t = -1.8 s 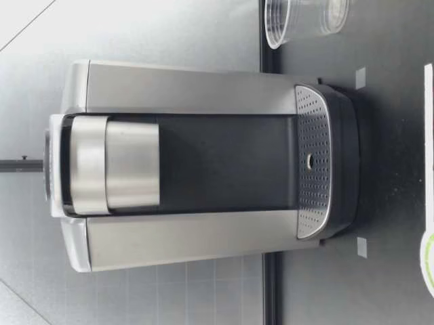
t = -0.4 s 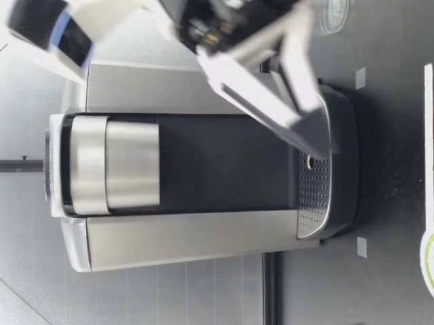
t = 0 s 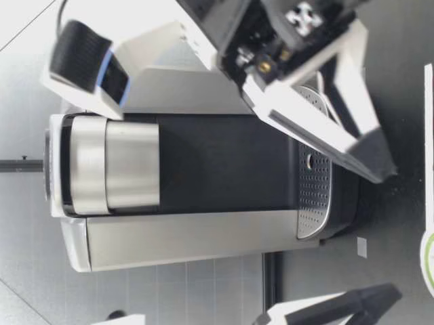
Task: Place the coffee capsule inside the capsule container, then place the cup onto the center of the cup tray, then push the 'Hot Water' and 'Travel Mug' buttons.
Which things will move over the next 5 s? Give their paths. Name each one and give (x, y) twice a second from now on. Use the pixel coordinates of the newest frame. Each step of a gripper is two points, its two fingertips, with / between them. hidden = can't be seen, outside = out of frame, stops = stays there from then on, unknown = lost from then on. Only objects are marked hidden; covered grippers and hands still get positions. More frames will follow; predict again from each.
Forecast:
white coffee capsule: (430, 263) (430, 263) (430, 263) (429, 260) (417, 258) (388, 259) (368, 257) (355, 254) (347, 253) (347, 253) (339, 252)
silver coffee machine lid with handle: (77, 165) (77, 165) (77, 165) (77, 165) (77, 165) (77, 165) (75, 165) (73, 165) (54, 165) (34, 165) (20, 165)
left gripper: (399, 291)/(407, 324) (416, 269)/(433, 324) (429, 256)/(433, 311) (428, 246)/(433, 297) (406, 241)/(421, 284) (354, 242)/(390, 276) (326, 241)/(368, 271) (314, 240)/(352, 269) (307, 239)/(343, 267) (306, 239)/(342, 267) (298, 238)/(334, 266)
right gripper: (392, 175)/(379, 180) (422, 198)/(410, 204) (433, 211)/(424, 217) (433, 213)/(430, 219) (370, 206)/(371, 211) (211, 187)/(215, 185) (123, 173)/(129, 169) (83, 163)/(89, 159) (22, 156)/(29, 152) (0, 135)/(0, 133) (0, 142)/(4, 139)

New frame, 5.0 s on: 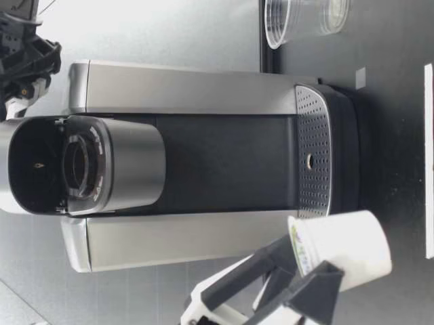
white coffee capsule: (339, 252) (168, 221) (27, 195) (16, 183) (41, 172) (52, 168) (67, 165) (75, 165) (75, 165) (81, 165) (88, 166)
silver coffee machine lid with handle: (20, 165) (20, 165) (20, 165) (20, 165) (20, 165) (20, 165) (20, 165) (20, 165) (20, 165) (26, 166) (39, 167)
left gripper: (298, 238)/(334, 266) (133, 215)/(161, 234) (0, 194)/(19, 207) (0, 182)/(15, 195) (13, 167)/(52, 181) (25, 161)/(69, 173) (27, 160)/(70, 171) (25, 194)/(53, 210) (57, 234)/(69, 253) (83, 247)/(91, 266) (89, 249)/(96, 268)
right gripper: (0, 142)/(4, 139) (0, 108)/(2, 107) (0, 80)/(0, 80) (0, 77)/(0, 77) (0, 75)/(0, 75) (0, 72)/(0, 72) (0, 73)/(0, 73) (0, 86)/(2, 86) (15, 116)/(22, 113) (15, 131)/(24, 127) (1, 135)/(10, 133)

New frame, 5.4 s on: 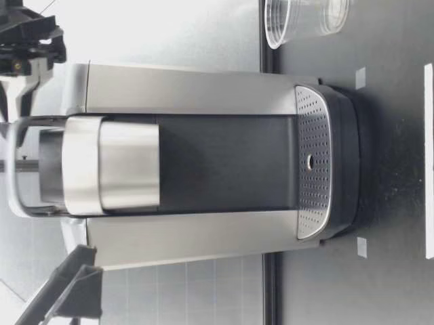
silver coffee machine lid with handle: (59, 166) (75, 166) stops
clear plastic cup: (305, 12) (305, 12) (305, 12) (305, 12) (305, 12) (305, 12) (306, 11) (300, 17) (279, 61) (257, 124) (265, 149)
left gripper: (90, 249)/(97, 268) (99, 251)/(106, 271) (108, 248)/(117, 267) (125, 242)/(136, 262) (140, 238)/(153, 258) (149, 235)/(163, 256) (153, 235)/(166, 256) (153, 234)/(167, 256) (153, 234)/(167, 256) (153, 234)/(166, 256) (157, 236)/(170, 258)
right gripper: (7, 146)/(17, 144) (0, 93)/(10, 95) outside outside outside outside outside outside outside (225, 85)/(230, 79) (237, 112)/(240, 104)

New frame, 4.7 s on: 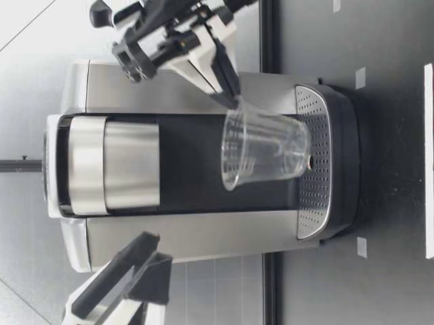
clear plastic cup: (264, 145) (266, 152) (269, 156) (274, 157) stops
left gripper: (153, 234)/(166, 256) (159, 237)/(172, 259) (162, 239)/(176, 261) (162, 239)/(176, 261) (162, 239)/(176, 261) (172, 244)/(184, 265) (191, 256)/(195, 271) (100, 270)/(104, 276) (94, 267)/(99, 272) (88, 264)/(94, 267) (82, 261)/(89, 263)
right gripper: (235, 107)/(238, 99) (238, 115)/(241, 107) (239, 121)/(245, 113) (237, 125)/(247, 114) (235, 127)/(254, 113) (216, 85)/(234, 71) (222, 76)/(228, 72) (91, 90)/(99, 87) (82, 88)/(93, 90) (73, 87)/(87, 94) (64, 85)/(81, 97)

